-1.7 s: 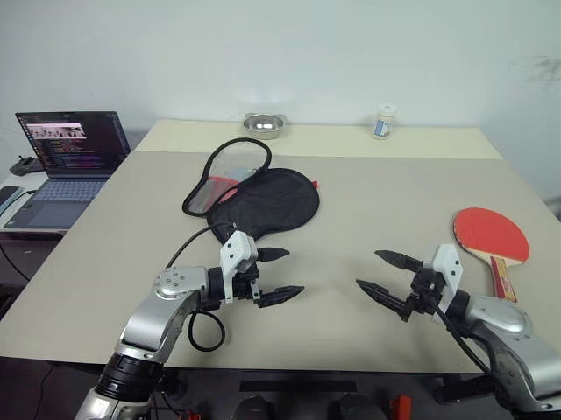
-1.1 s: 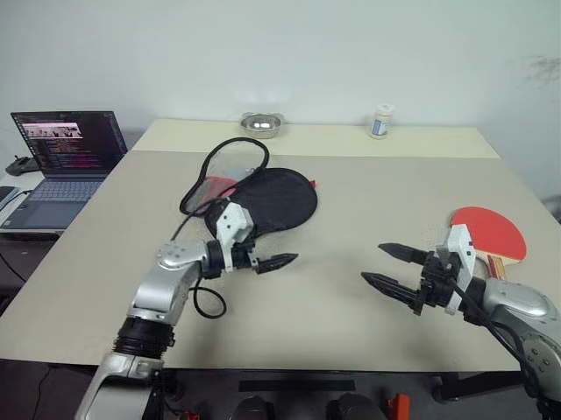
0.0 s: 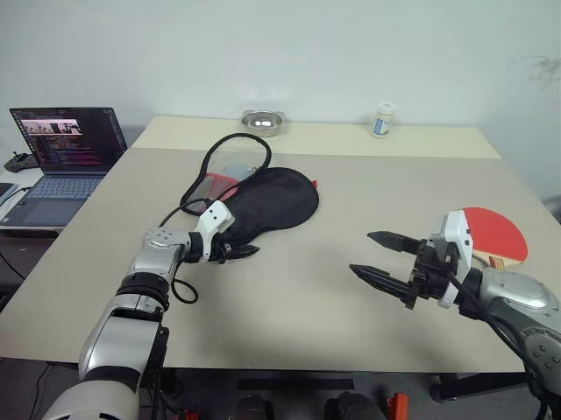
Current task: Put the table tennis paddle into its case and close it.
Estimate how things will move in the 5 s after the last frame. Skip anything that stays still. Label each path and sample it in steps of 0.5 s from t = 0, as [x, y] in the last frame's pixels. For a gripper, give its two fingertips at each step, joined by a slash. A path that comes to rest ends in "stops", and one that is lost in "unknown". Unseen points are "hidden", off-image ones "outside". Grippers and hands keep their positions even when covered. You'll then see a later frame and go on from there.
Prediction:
red and black zippered paddle case: [250, 192] [282, 201] [305, 211] [313, 219] [315, 219] [314, 218] [318, 222] [339, 232] [356, 234] stops
blue-grey plush keychain: [237, 175] [266, 177] [285, 178] [286, 178] [286, 178] [284, 178] [284, 180] [293, 187] [304, 191] stops
left gripper: [249, 234]/[260, 249] [289, 242]/[297, 250] [326, 250]/[331, 255] [326, 247]/[333, 262] [293, 240]/[302, 270] [287, 246]/[291, 279] [291, 244]/[293, 279] [297, 241]/[299, 279] [302, 243]/[304, 280] [309, 243]/[311, 281] [321, 235]/[322, 275]
right gripper: [366, 234]/[349, 265] [377, 231]/[358, 262] [390, 229]/[370, 260] [396, 233]/[374, 259] [375, 244]/[354, 261] [345, 252]/[331, 265] [349, 259]/[343, 265] [386, 264]/[384, 268] [407, 263]/[406, 267] [451, 228]/[425, 236] [472, 231]/[444, 240]

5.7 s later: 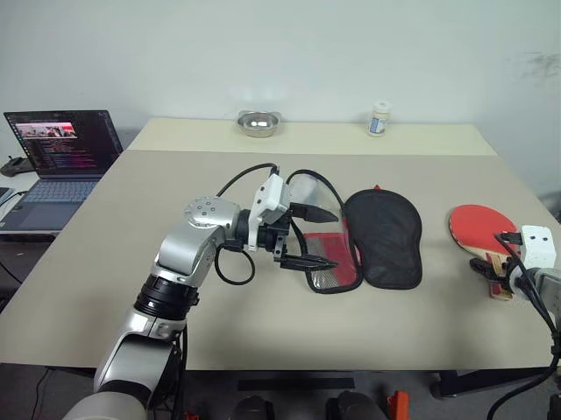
red table tennis paddle: [486, 241] [453, 233] [411, 224] [387, 220] [383, 223] [384, 225] [390, 226] [393, 228] [383, 225] [390, 226] [379, 224]
red and black zippered paddle case: [354, 236] [354, 236] [353, 235] [352, 234] [351, 234] [355, 233] [375, 229] [393, 233] [385, 233] [391, 234] [380, 232]
left gripper: [339, 220]/[339, 264] [333, 218]/[334, 261] [327, 216]/[330, 258] [324, 215]/[329, 255] [320, 213]/[326, 253] [308, 214]/[316, 247] [352, 206]/[356, 223] [408, 182]/[408, 186] [337, 231]/[337, 235] [323, 234]/[323, 238] [317, 239]/[317, 243]
right gripper: [491, 252]/[470, 262] [458, 251]/[441, 257] [421, 247]/[407, 252] [398, 244]/[385, 250] [396, 243]/[379, 250] [409, 232]/[381, 250] [418, 239]/[394, 271] [427, 246]/[408, 289] [443, 231]/[416, 254] [435, 238]/[405, 246] [404, 242]/[393, 247]

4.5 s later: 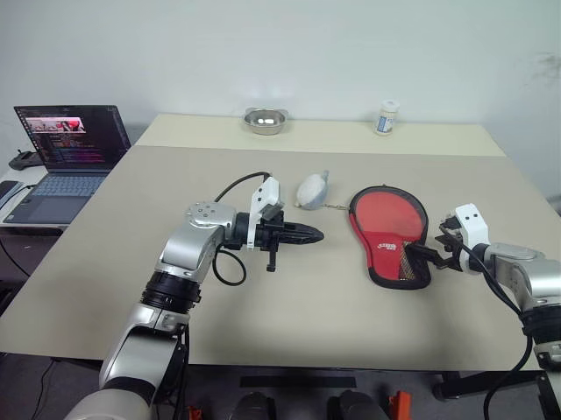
red table tennis paddle: [390, 226] [379, 224] [349, 230] [324, 259] [335, 276] stops
red and black zippered paddle case: [391, 234] [380, 232] [350, 239] [326, 271] [339, 290] stops
blue-grey plush keychain: [312, 192] [303, 192] [294, 193] [294, 202] [293, 219] [288, 219] [289, 218] [293, 217] [293, 215] [292, 216] [304, 207]
left gripper: [323, 234]/[323, 238] [317, 239]/[317, 243] [305, 253]/[305, 256] [304, 271]/[303, 275] [279, 306]/[278, 311] [283, 303]/[281, 307] [283, 284]/[281, 288] [275, 220]/[285, 244] [286, 204]/[301, 227] [288, 210]/[296, 226] [301, 201]/[308, 214]
right gripper: [435, 238]/[405, 246] [404, 242]/[393, 247] [362, 252]/[359, 257] [339, 286]/[336, 291] [359, 297]/[356, 305] [373, 273]/[361, 295] [348, 253]/[331, 279] [326, 252]/[309, 276] [324, 252]/[305, 275] [327, 250]/[307, 273] [331, 252]/[312, 277]

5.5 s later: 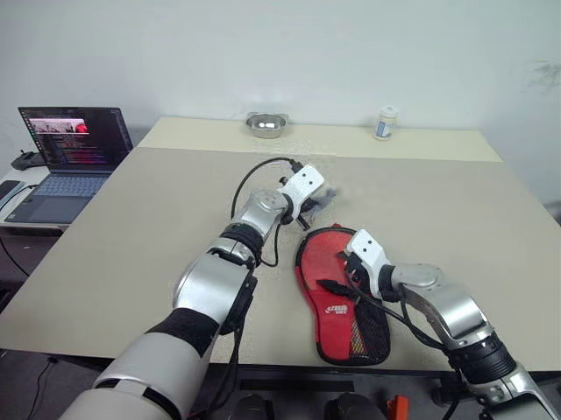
blue-grey plush keychain: [316, 199] [374, 200] [397, 215] [403, 226] [401, 228] [396, 228] [393, 232] [397, 233] stops
left gripper: [313, 192]/[320, 203] [374, 194]/[376, 206] [394, 208]/[392, 220] [399, 218]/[398, 232] [400, 218]/[406, 236] [400, 216]/[414, 238] [387, 205]/[407, 229] [340, 222]/[351, 248] [332, 247]/[338, 277] [342, 258]/[347, 291] [343, 259]/[348, 291]
right gripper: [336, 255]/[316, 281] [335, 260]/[315, 288] [332, 261]/[312, 290] [330, 262]/[310, 291] [327, 262]/[308, 291] [324, 264]/[305, 291] [330, 260]/[310, 287] [363, 250]/[342, 280] [404, 220]/[378, 245] [418, 209]/[389, 223] [405, 219]/[385, 226]

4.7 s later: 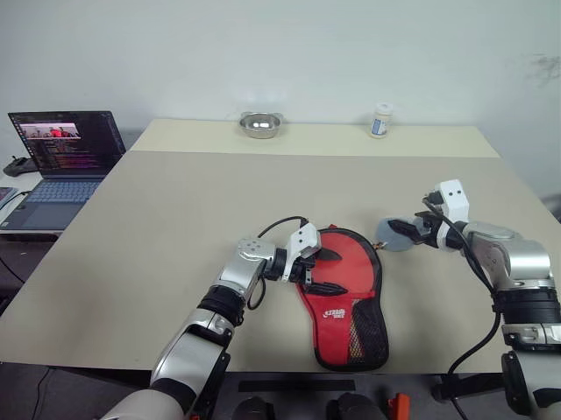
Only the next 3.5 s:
red table tennis paddle: [339, 280] [340, 280] [344, 281] [349, 283] [352, 287] [356, 290] [359, 292] [359, 293]
red and black zippered paddle case: [342, 295] [343, 295] [346, 295] [351, 297] [354, 301] [358, 304] [360, 307] [361, 308]
blue-grey plush keychain: [399, 234] [397, 237] [402, 249] [418, 280] [420, 321] [421, 361] [422, 394] hidden
left gripper: [343, 258]/[348, 291] [344, 259]/[349, 292] [348, 260]/[354, 292] [352, 262]/[360, 293] [356, 264]/[363, 297] [359, 267]/[367, 300] [362, 270]/[369, 303] [363, 270]/[370, 303]
right gripper: [414, 214]/[387, 222] [401, 222]/[385, 228] [404, 236]/[391, 241] [420, 266]/[407, 271] [424, 312]/[410, 322] [428, 359]/[413, 374] [430, 381]/[414, 402] [424, 306]/[406, 340]

